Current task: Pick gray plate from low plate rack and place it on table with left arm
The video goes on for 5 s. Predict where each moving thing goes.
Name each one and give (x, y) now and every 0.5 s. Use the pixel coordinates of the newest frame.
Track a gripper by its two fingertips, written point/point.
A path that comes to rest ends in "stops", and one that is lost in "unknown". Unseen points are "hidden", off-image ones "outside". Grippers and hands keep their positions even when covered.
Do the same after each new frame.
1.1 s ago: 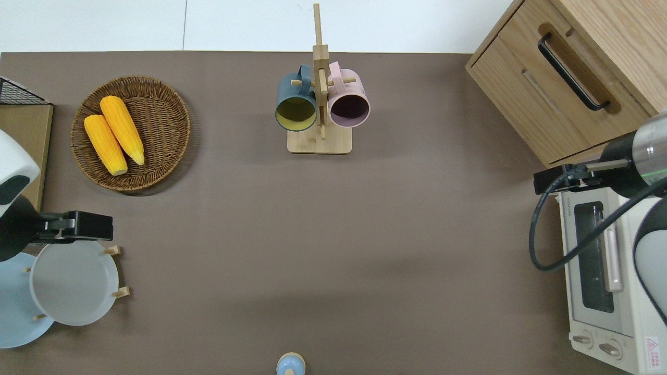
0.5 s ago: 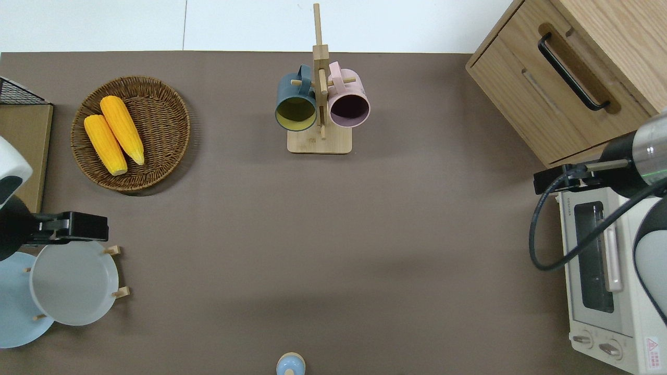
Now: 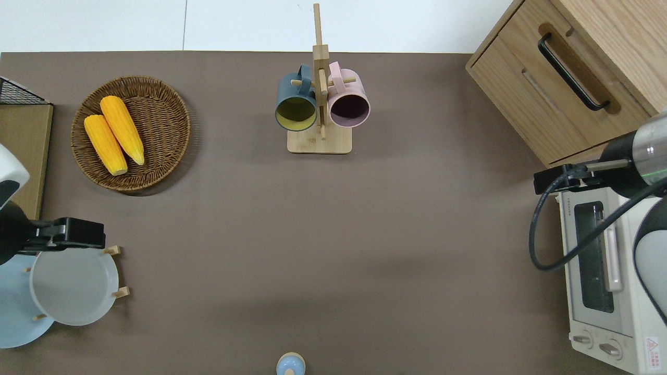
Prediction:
gray plate: (74, 280) (74, 280) (74, 280) (74, 280) (74, 280) (74, 280) (74, 280) (75, 280) (74, 281) (64, 285) (33, 301)
robot's left gripper: (103, 239)/(38, 245) (80, 258)/(18, 265) (45, 262)/outside (66, 272)/(11, 275) (48, 283)/outside (63, 284)/(14, 285) (71, 284)/(25, 285) (60, 284)/(46, 284) (57, 283)/(52, 283) (42, 288)/(37, 288) outside

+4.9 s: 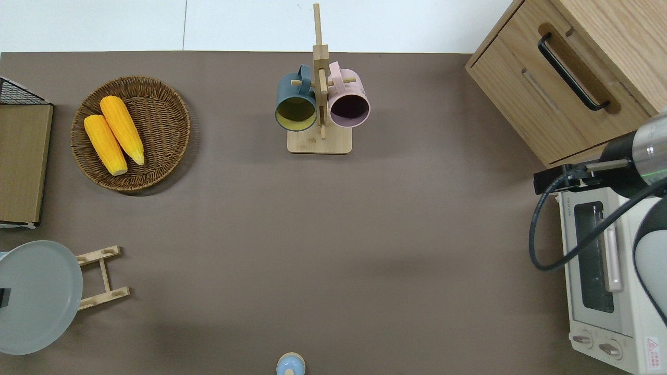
gray plate: (30, 297) (40, 311) (99, 307) (152, 296) (173, 291) (198, 289) (207, 288) (216, 287) (225, 285) stops
robot's left gripper: (9, 296)/(4, 296) (9, 311)/(3, 311) (69, 312)/(65, 312) (124, 297)/(121, 297) (156, 292)/(154, 292) (180, 290)/(178, 290) (185, 288)/(183, 288) (194, 288)/(173, 287) (186, 276)/(151, 275) (159, 271)/(111, 272) (112, 273)/(53, 277)

